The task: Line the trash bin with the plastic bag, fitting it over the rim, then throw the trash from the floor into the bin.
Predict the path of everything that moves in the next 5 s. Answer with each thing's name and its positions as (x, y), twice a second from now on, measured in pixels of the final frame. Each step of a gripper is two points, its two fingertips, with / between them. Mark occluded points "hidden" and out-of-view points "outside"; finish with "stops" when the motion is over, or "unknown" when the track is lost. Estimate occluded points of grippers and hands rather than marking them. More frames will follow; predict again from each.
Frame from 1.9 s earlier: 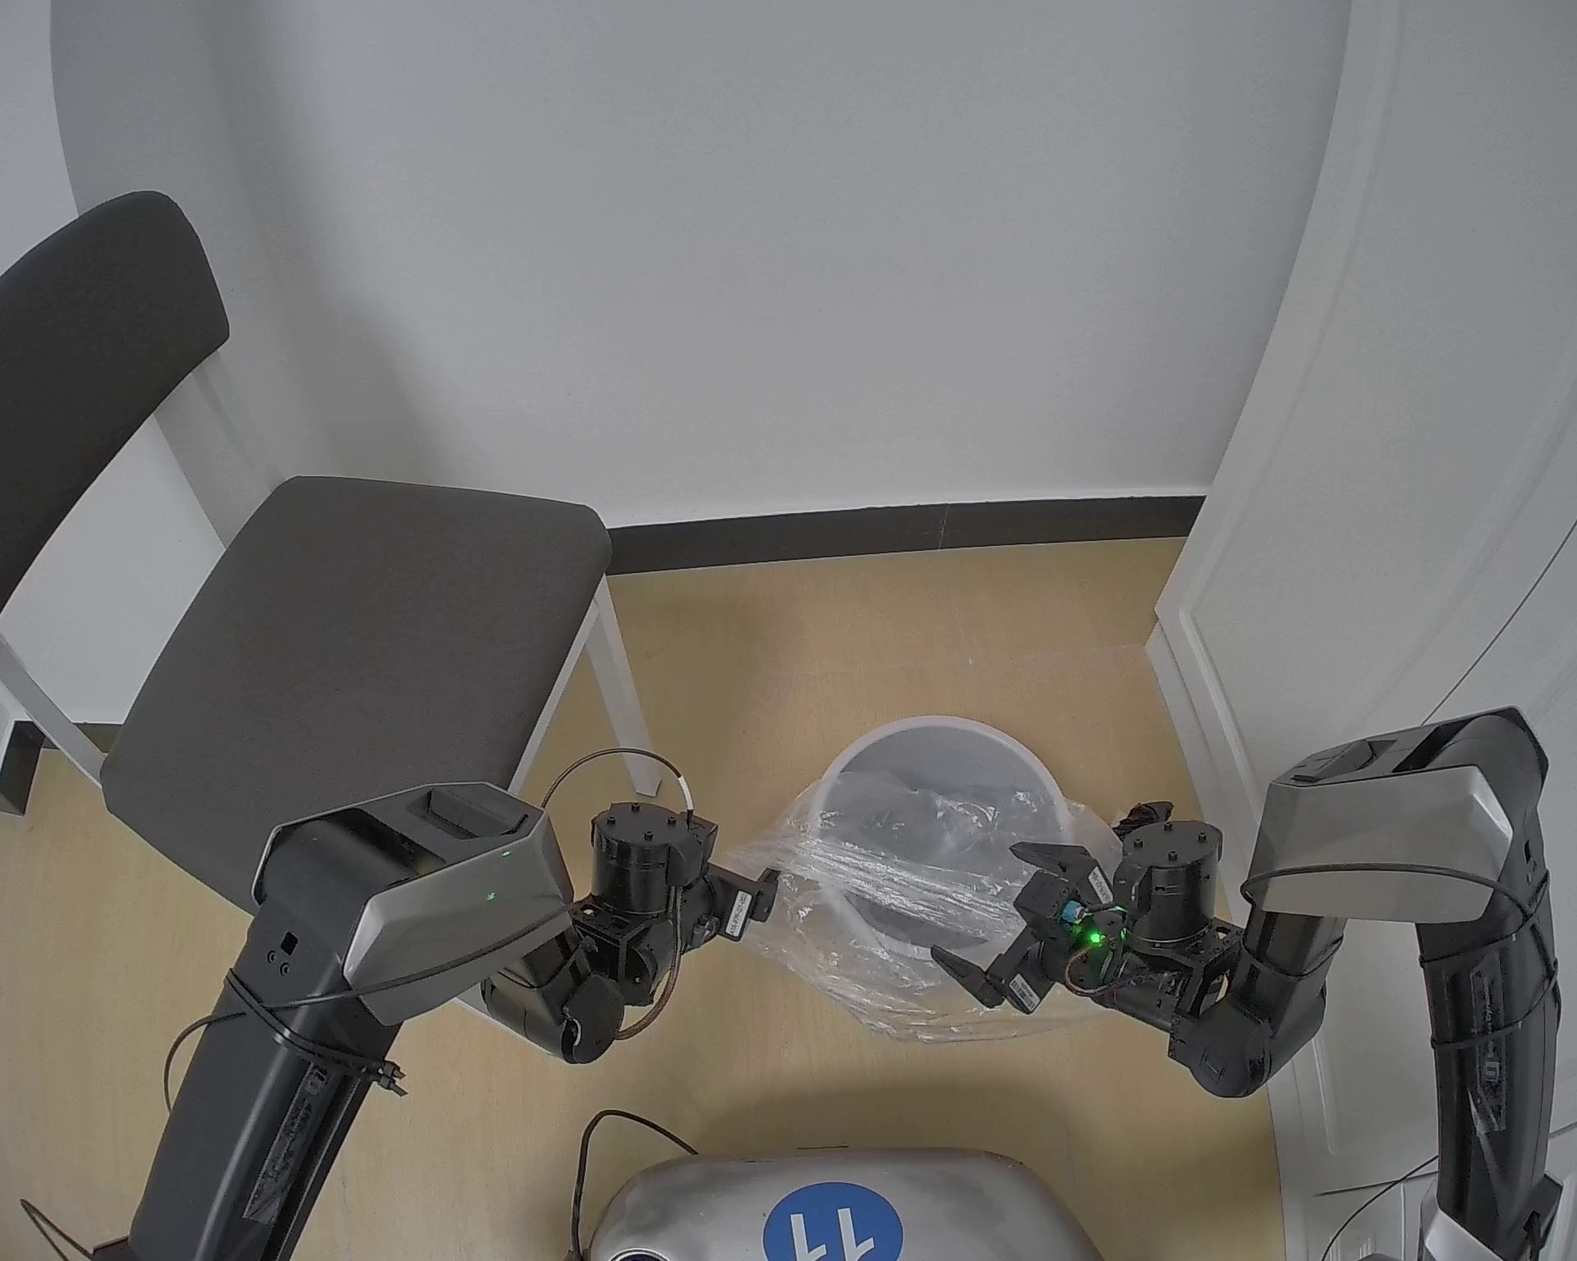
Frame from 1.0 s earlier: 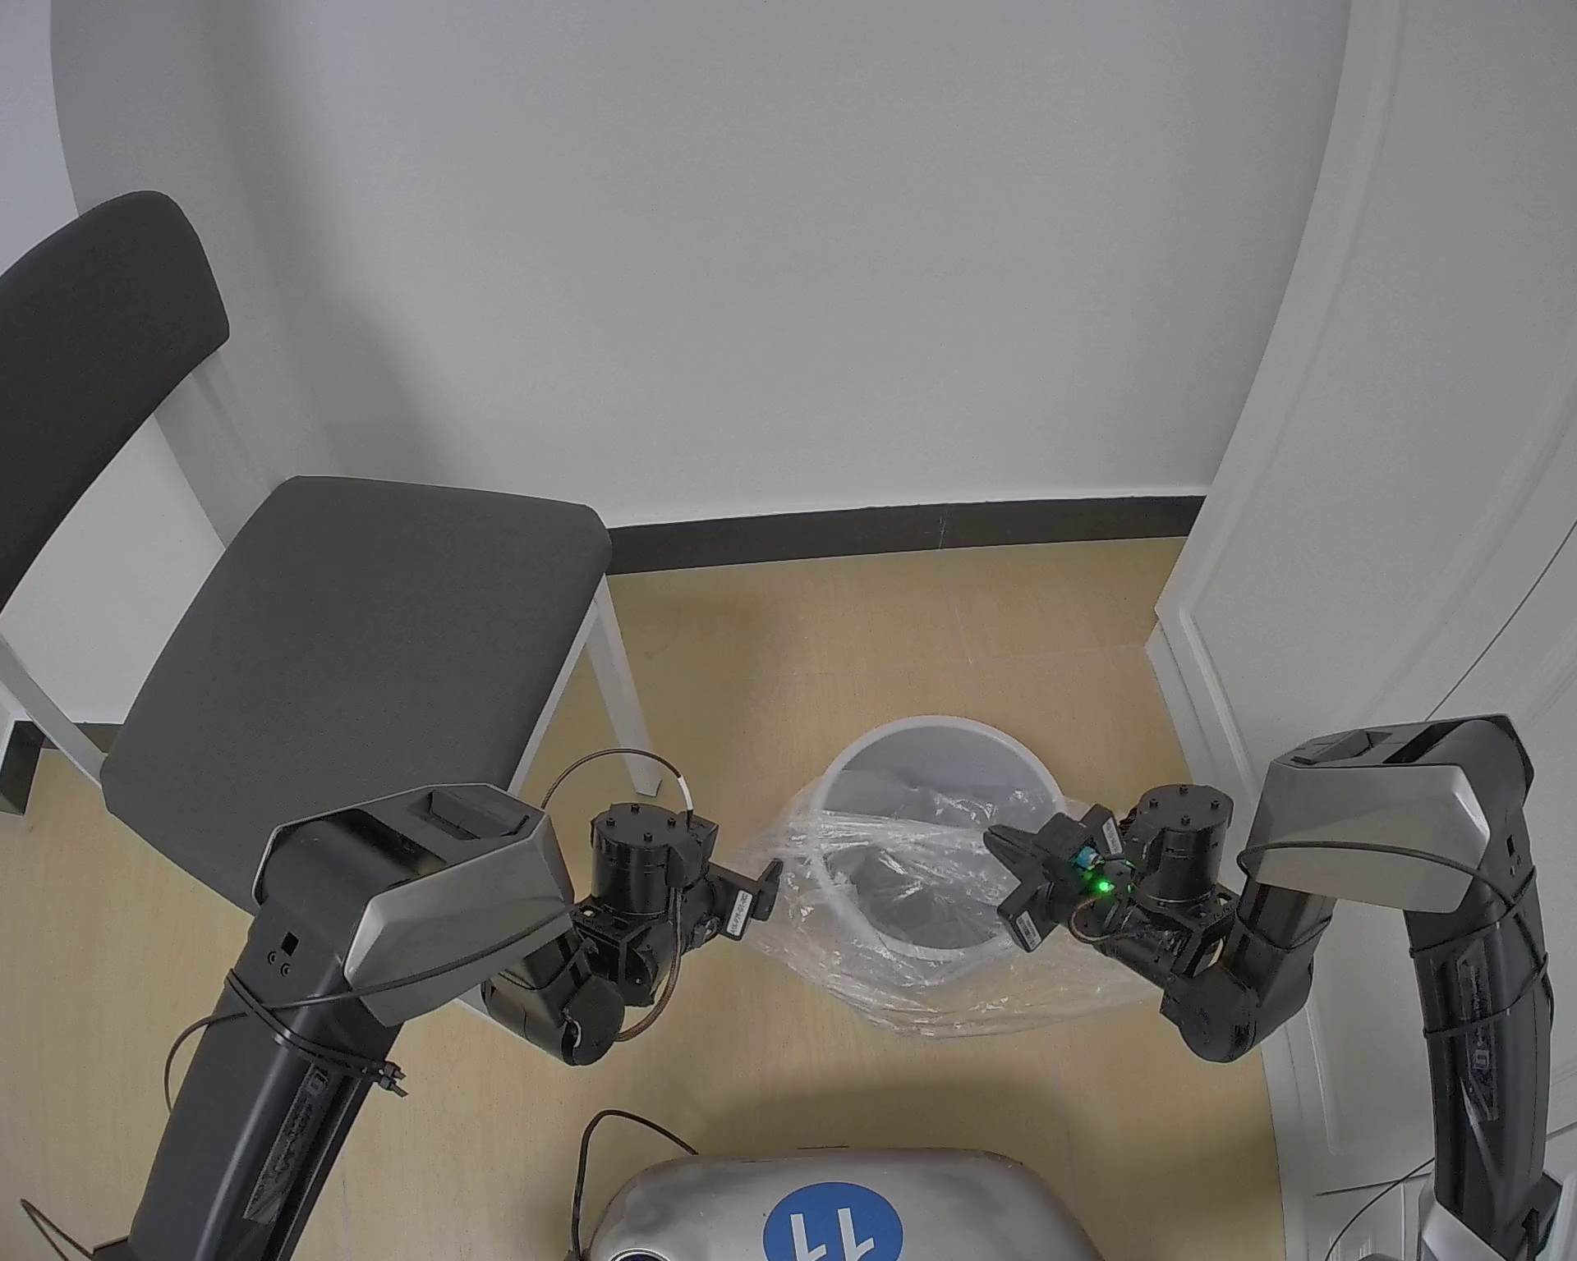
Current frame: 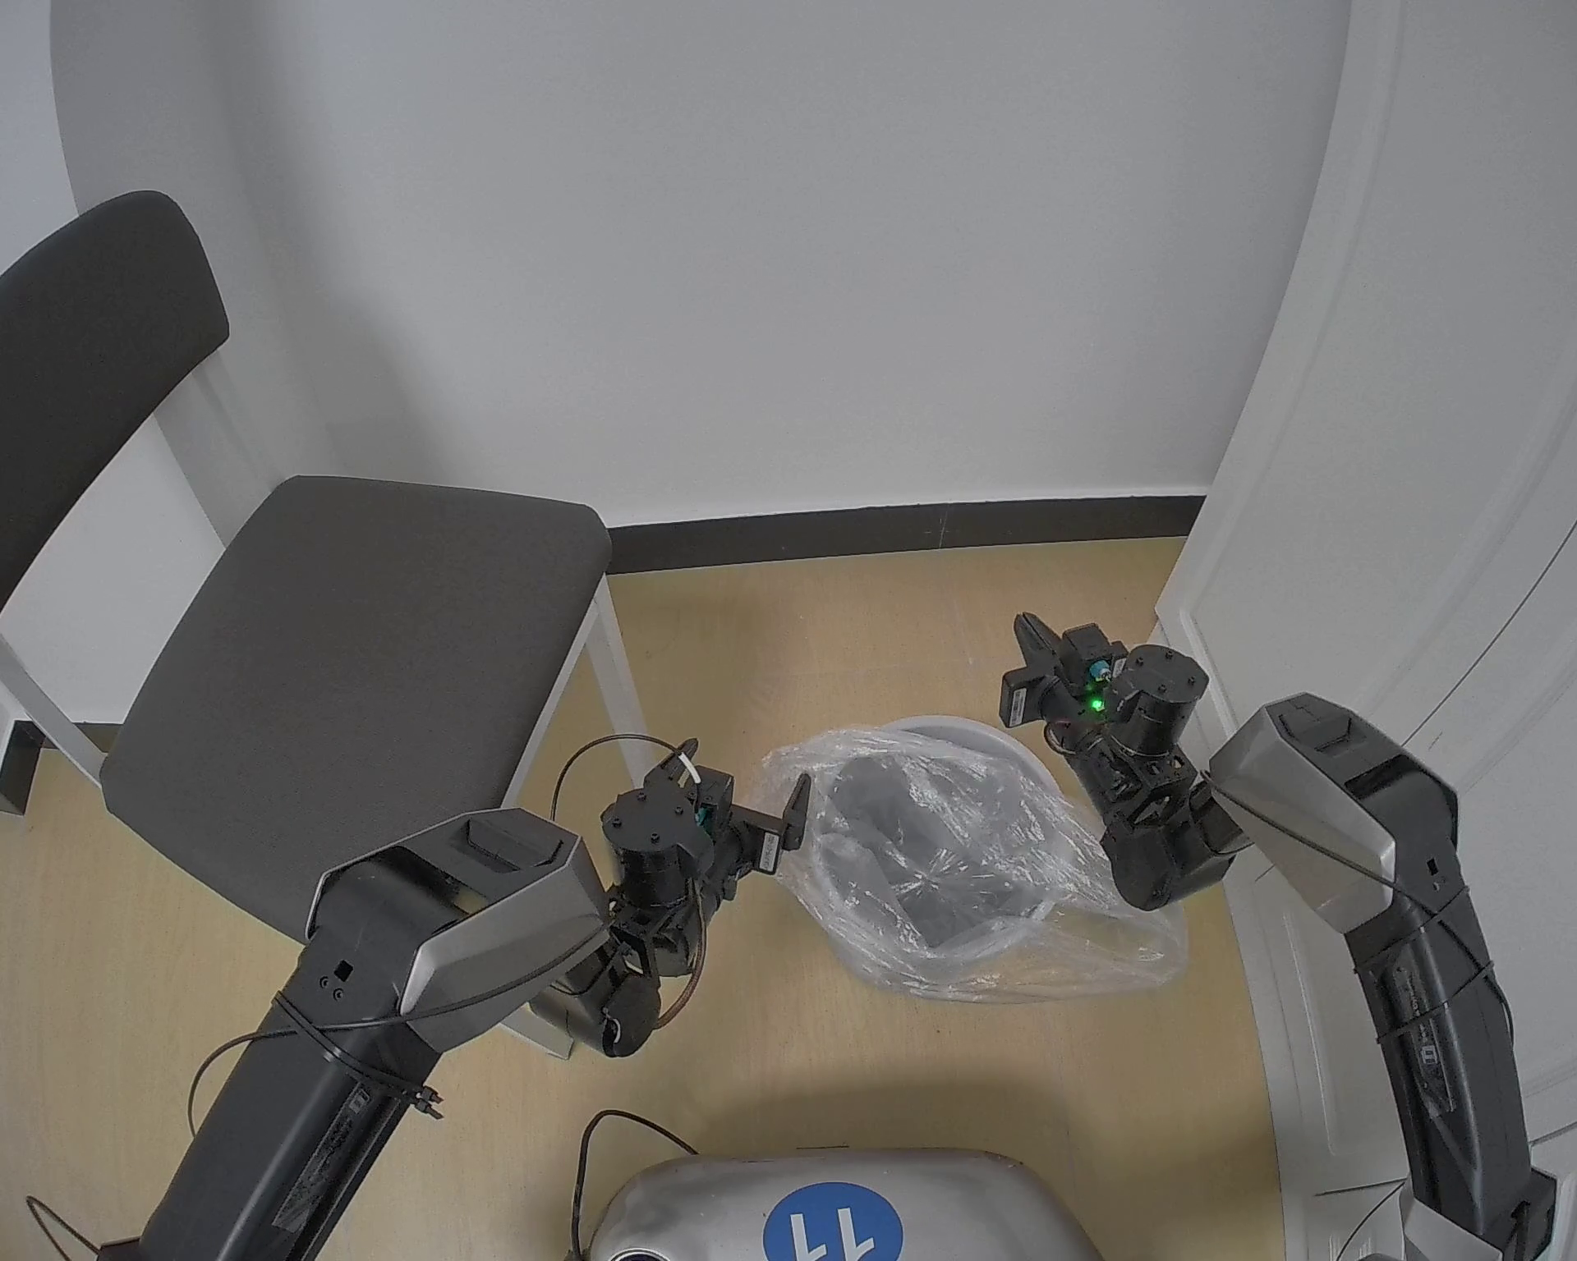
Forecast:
clear plastic bag: (956, 869) (961, 867) (961, 871) (961, 874) (961, 863) (956, 826) (945, 802) stops
robot's left gripper: (693, 750)/(799, 782) (701, 735)/(809, 764) (701, 742)/(808, 770) (704, 749)/(811, 778) (704, 750)/(811, 779) (701, 744)/(808, 772) (700, 727)/(809, 753) (688, 749)/(795, 780) (673, 733)/(788, 772) (663, 793)/(775, 854) (720, 739)/(835, 794)
robot's right gripper: (1022, 622)/(1027, 621) (991, 657)/(1074, 637) (1017, 766)/(1103, 735) (994, 802)/(1080, 766) (1006, 806)/(1018, 801) (1028, 646)/(1033, 646) (1014, 641)/(1034, 643) (993, 628)/(1083, 640) (999, 643)/(1090, 650) (1046, 681)/(1138, 679) (1060, 721)/(1150, 709)

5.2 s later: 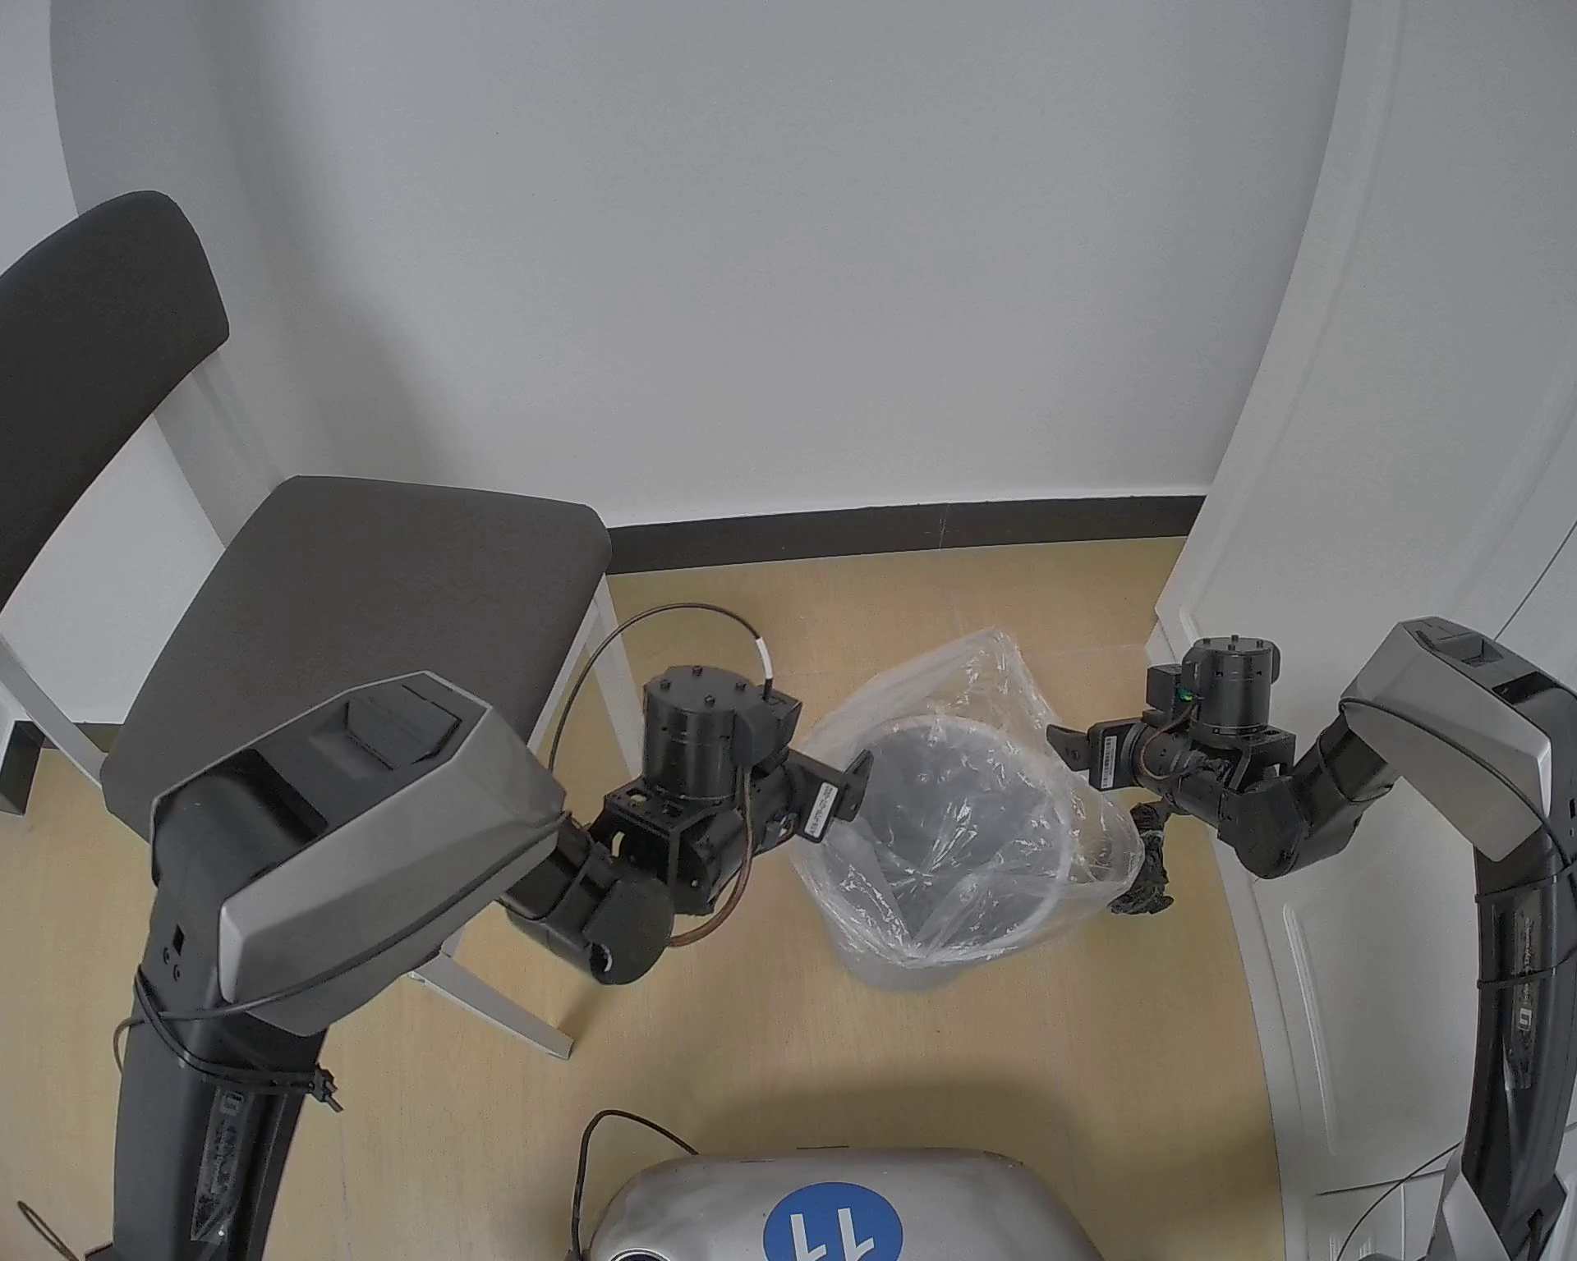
clear plastic bag: (951, 810) (953, 808) (955, 805) (953, 806) (937, 824) (932, 846) stops
robot's left gripper: (747, 709)/(859, 760) (780, 694)/(881, 741) (754, 679)/(855, 715) (728, 691)/(828, 722) (694, 701)/(792, 729) (672, 743)/(765, 772) (675, 780)/(765, 813) (673, 754)/(767, 785) (648, 762)/(748, 795) (659, 752)/(763, 781) (706, 721)/(816, 750)
robot's right gripper: (1054, 732)/(1144, 719) (1041, 755)/(1128, 741) (1046, 743)/(1131, 735) (1054, 714)/(1138, 710) (1042, 717)/(1122, 718) (1042, 755)/(1121, 754) (1047, 791)/(1126, 786) (1068, 777)/(1148, 772) (1096, 801)/(1175, 783) (1077, 890)/(1152, 865) (1092, 848)/(1170, 826)

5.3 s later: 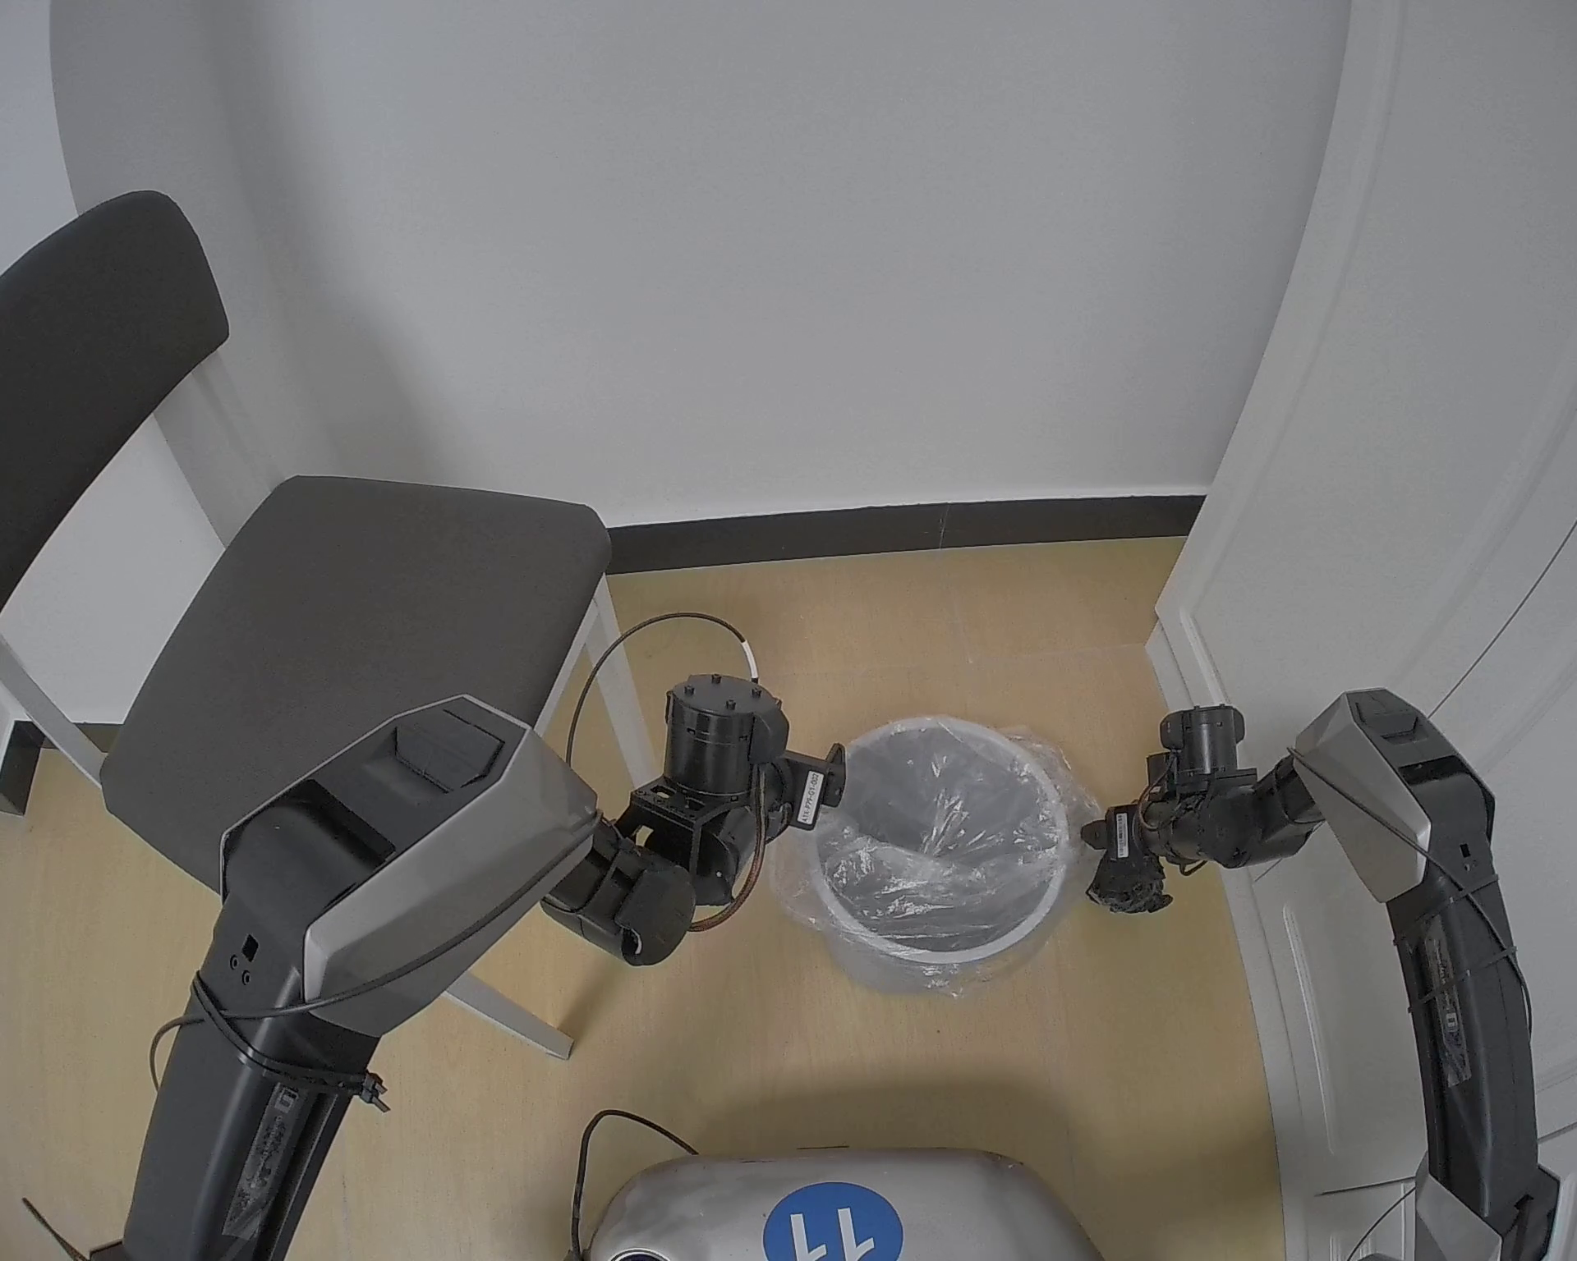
robot's left gripper: (718, 723)/(830, 753) (723, 743)/(833, 773) (684, 766)/(800, 794) (596, 764)/(721, 783) (541, 757)/(666, 766) (547, 748)/(674, 758) (583, 802)/(706, 816) (639, 859)/(764, 882) (660, 863)/(790, 891) stops
robot's right gripper: (1087, 833)/(1166, 820) (1092, 862)/(1165, 838) (1133, 837)/(1195, 790) (969, 850)/(1046, 774) (898, 945)/(973, 871) (899, 933)/(975, 860) (903, 924)/(980, 853) (911, 912)/(988, 841) (936, 896)/(941, 891) (903, 974)/(907, 969) (915, 1011)/(918, 1007)

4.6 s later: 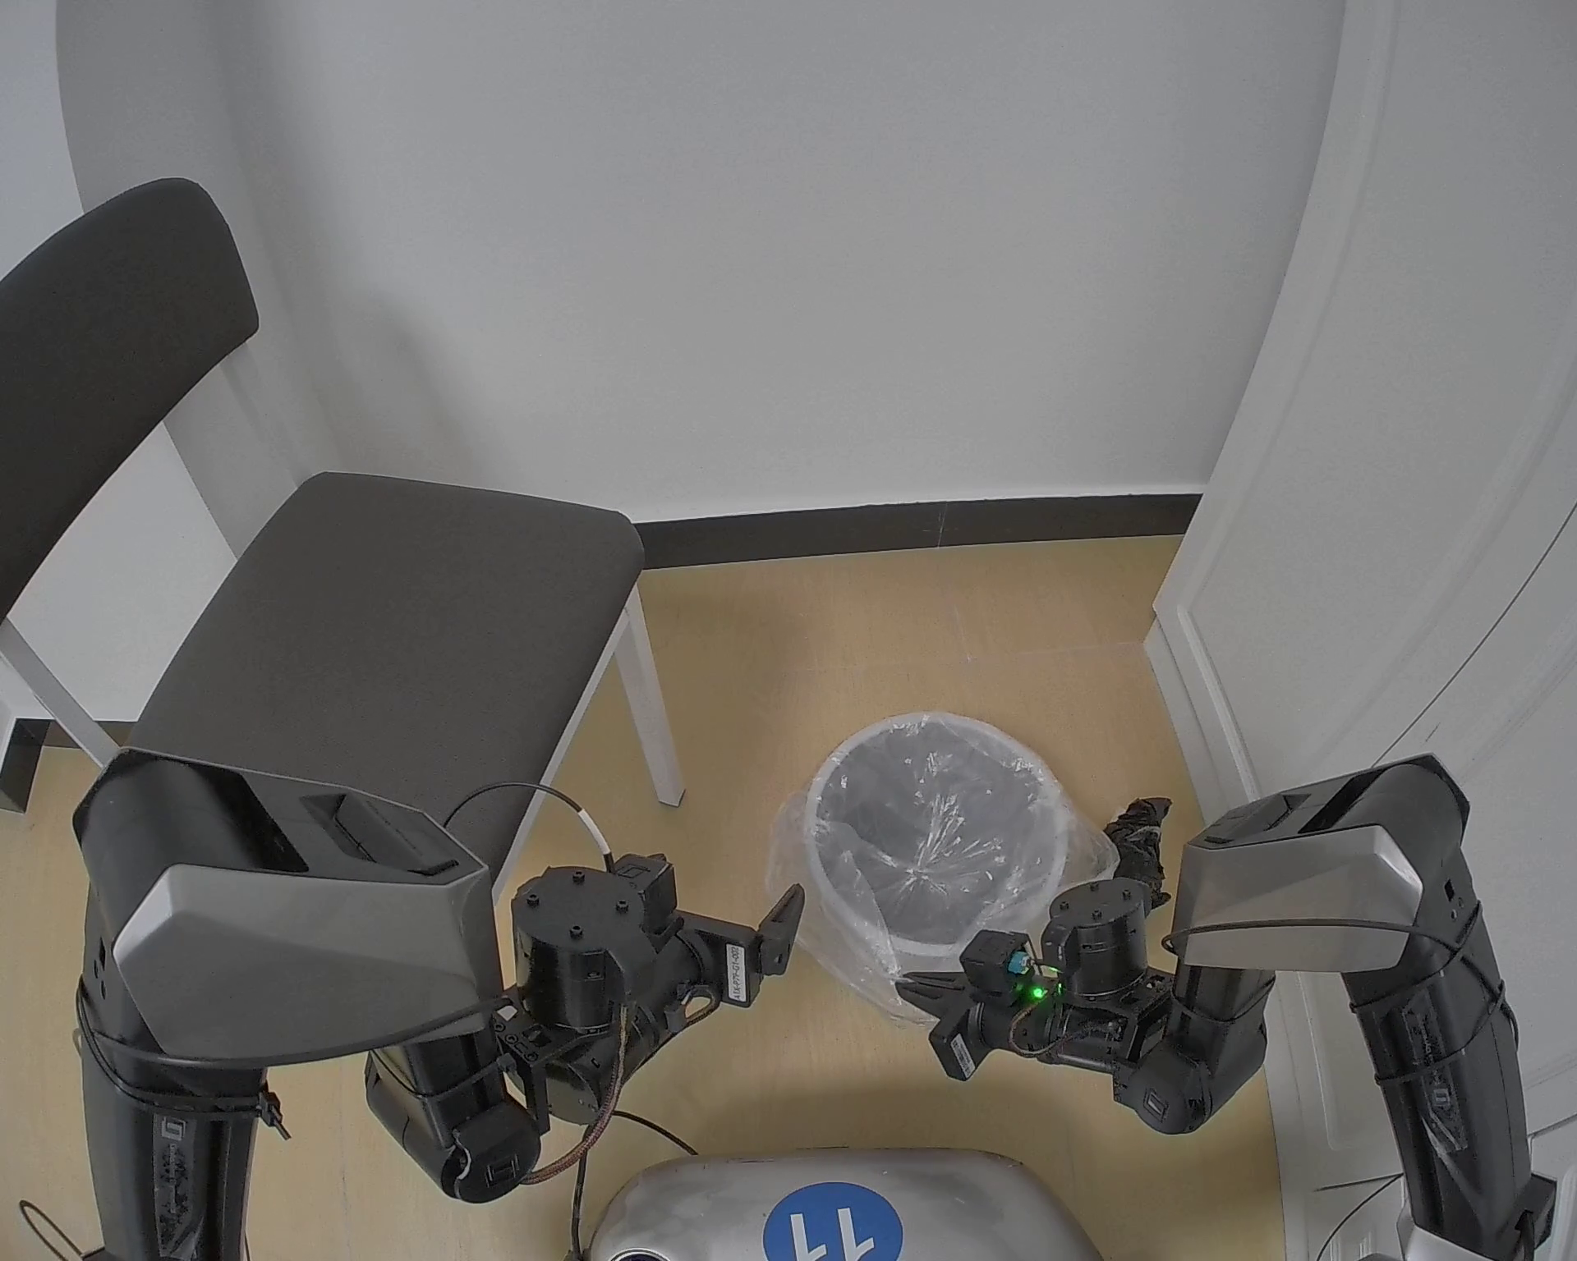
clear plastic bag: (939, 862) (946, 862) (941, 832) (939, 798) (936, 763) (935, 740) (936, 743) (941, 768) stops
white trash bin: (936, 852) (936, 852) (933, 829) (936, 802) (940, 774) (943, 752) stops
robot's right gripper: (902, 986)/(906, 982) (920, 993)/(924, 989) (928, 930)/(932, 926) (938, 892)/(942, 889) (933, 848)/(938, 846) (935, 823)/(939, 821) (945, 829)/(949, 828) (963, 877)/(967, 876) (940, 876)/(1004, 866) (949, 887)/(1035, 866) (1046, 786)/(1128, 766)

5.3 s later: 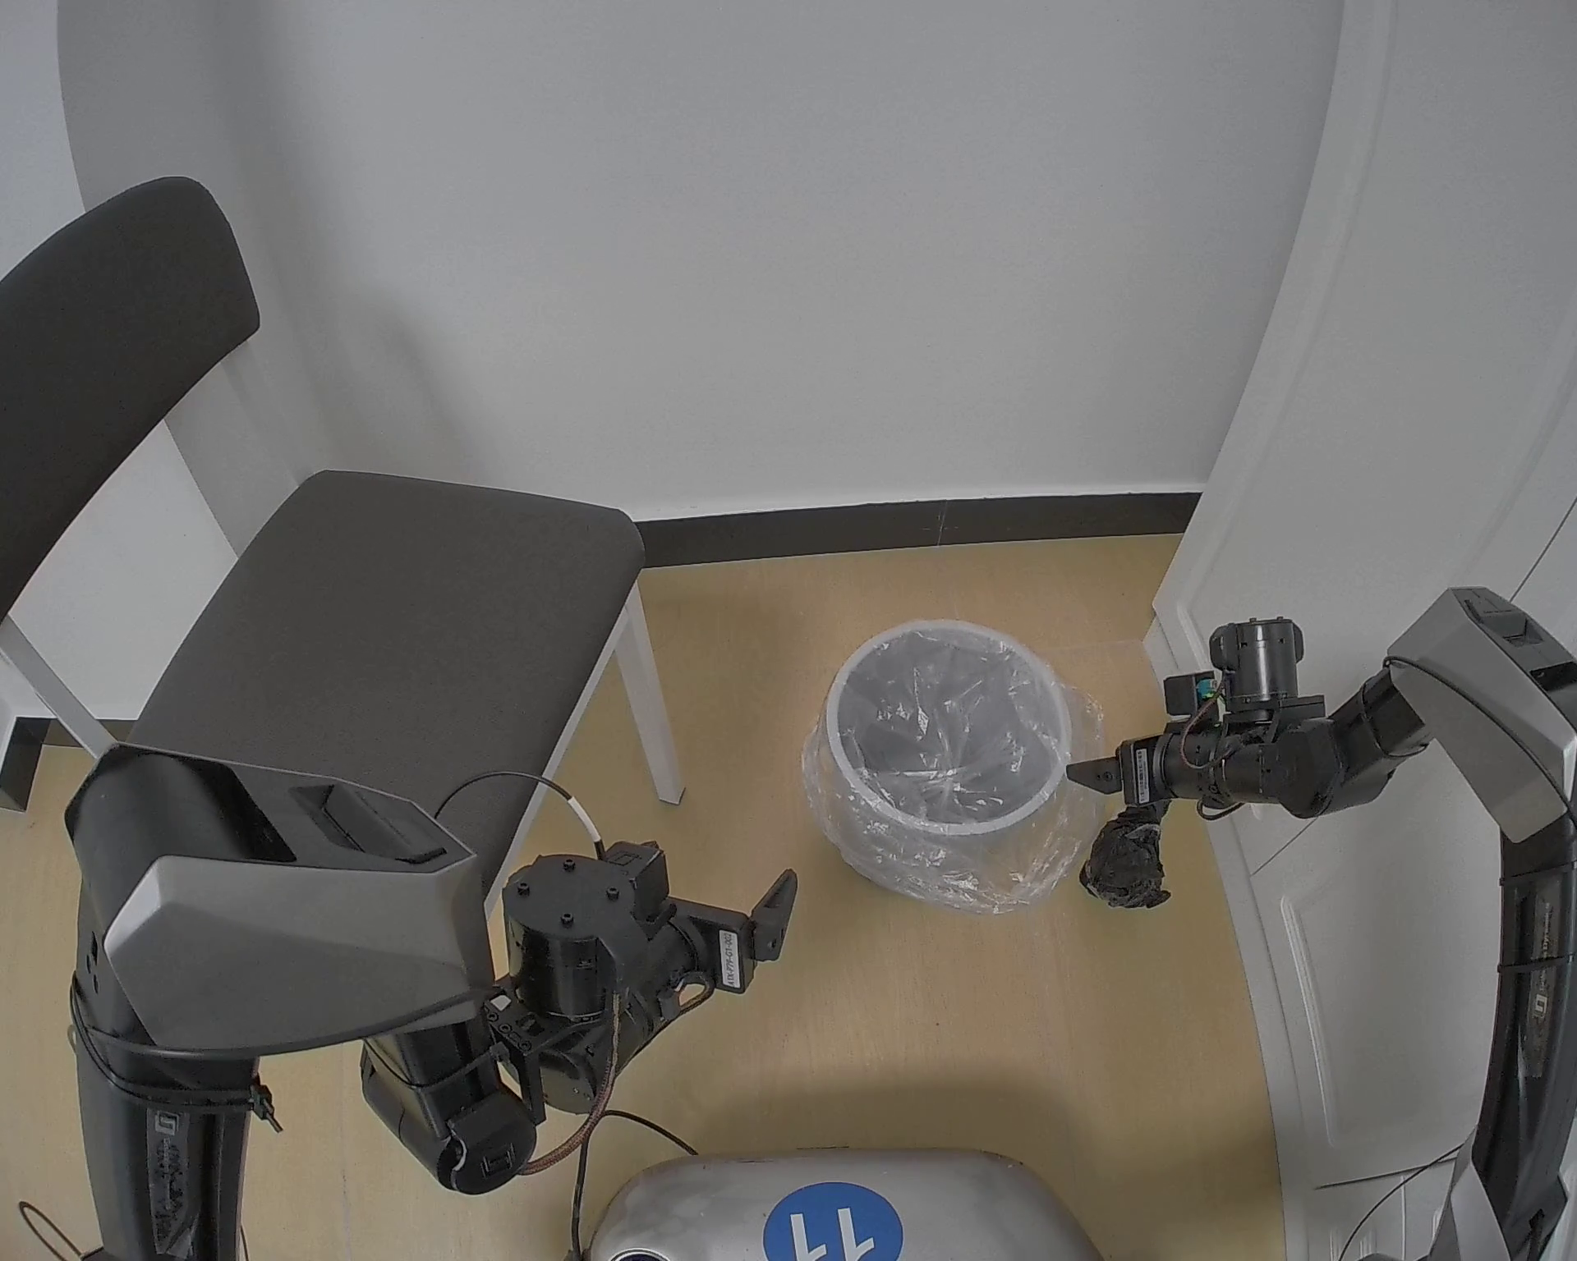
robot's left gripper: (652, 853)/(783, 879) (643, 827)/(775, 850) (641, 824)/(773, 846) (642, 831)/(774, 854) (649, 821)/(781, 845) (657, 770)/(791, 809) (698, 728)/(837, 771) (756, 758)/(880, 799) (787, 723)/(900, 757) (776, 749)/(881, 778) (754, 757)/(859, 781)
robot's right gripper: (1077, 772)/(1156, 754) (1079, 796)/(1154, 782) (1061, 796)/(1137, 788) (1053, 812)/(1128, 803) (1086, 760)/(1163, 754) (1099, 719)/(1177, 713) (1113, 727)/(1196, 708) (1142, 753)/(1222, 775) (1141, 777)/(1215, 803) (1150, 791)/(1222, 817) (1152, 791)/(1223, 817)

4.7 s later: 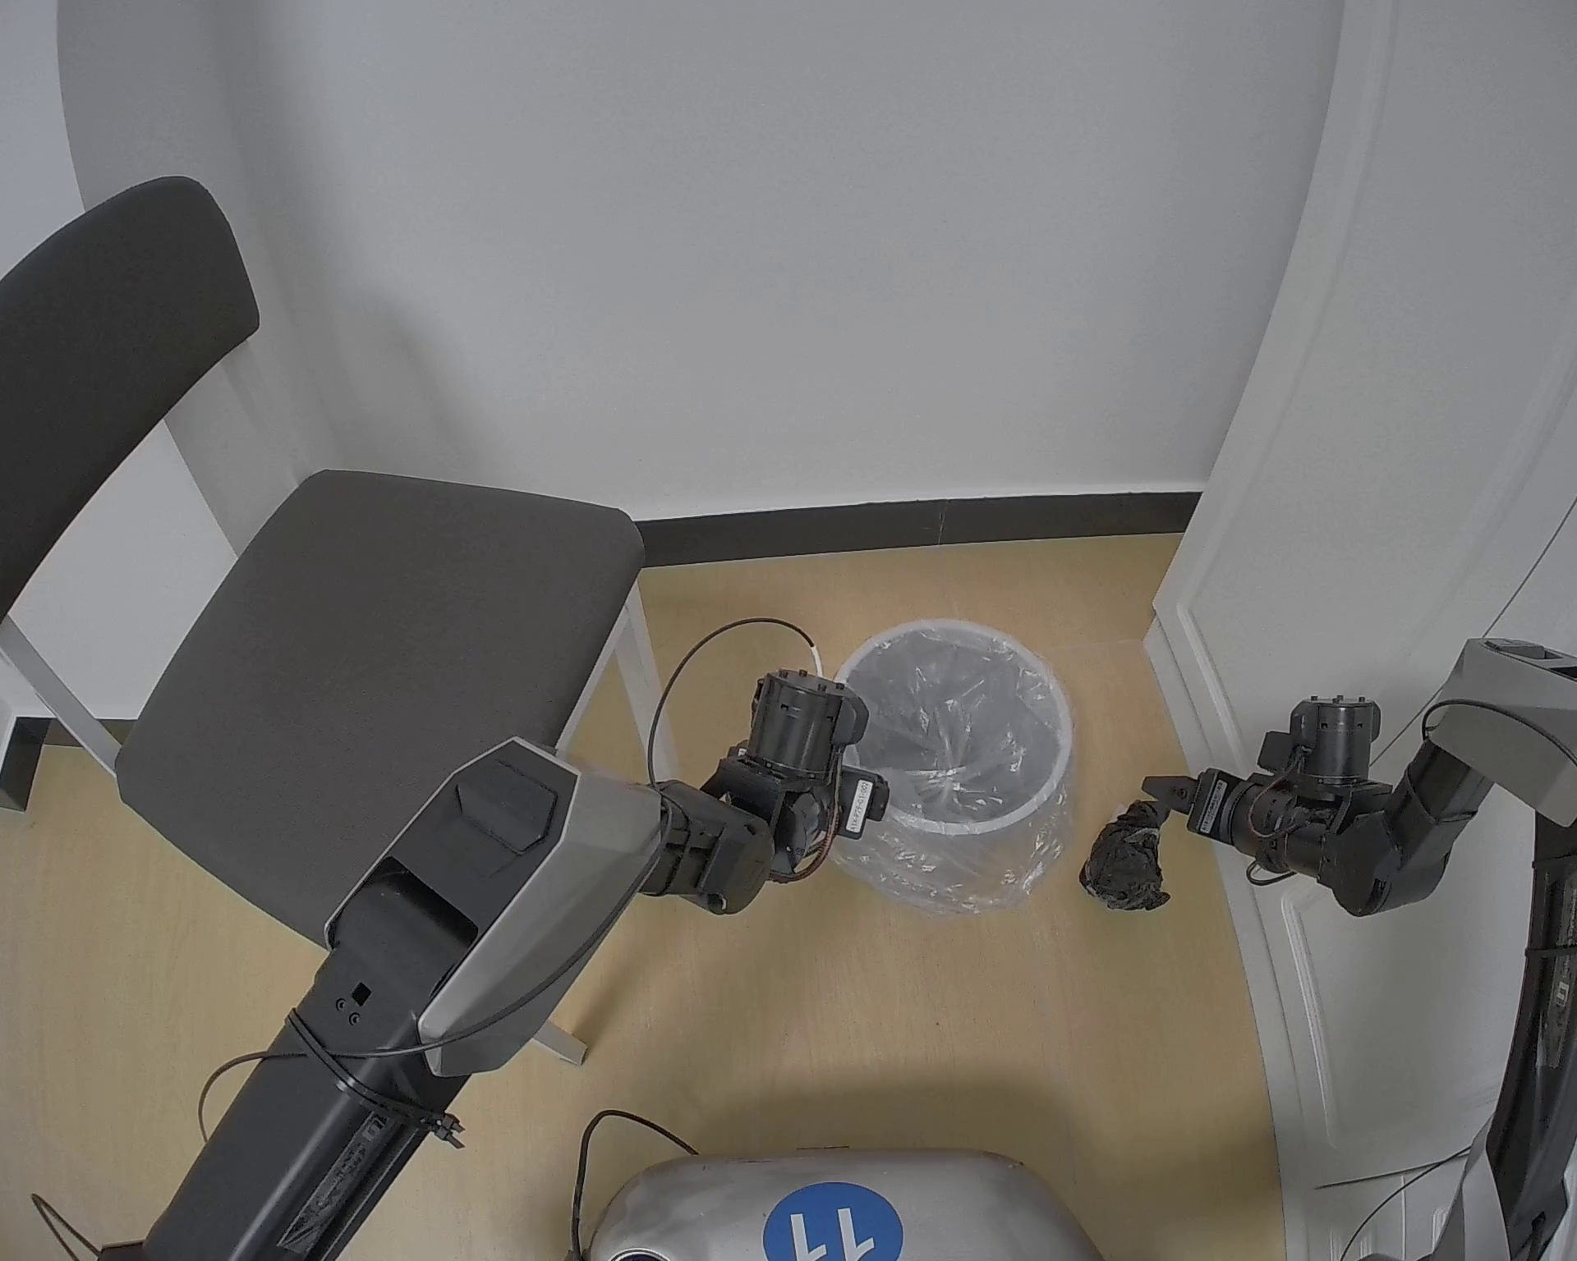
robot's left gripper: (766, 754)/(870, 782) (749, 763)/(855, 785) (731, 770)/(838, 791) (733, 729)/(842, 743) (746, 758)/(851, 774) (736, 757)/(842, 771) (726, 773)/(831, 787) (722, 782)/(825, 795) (714, 815)/(813, 828) (694, 818)/(798, 831) (686, 788)/(810, 808)

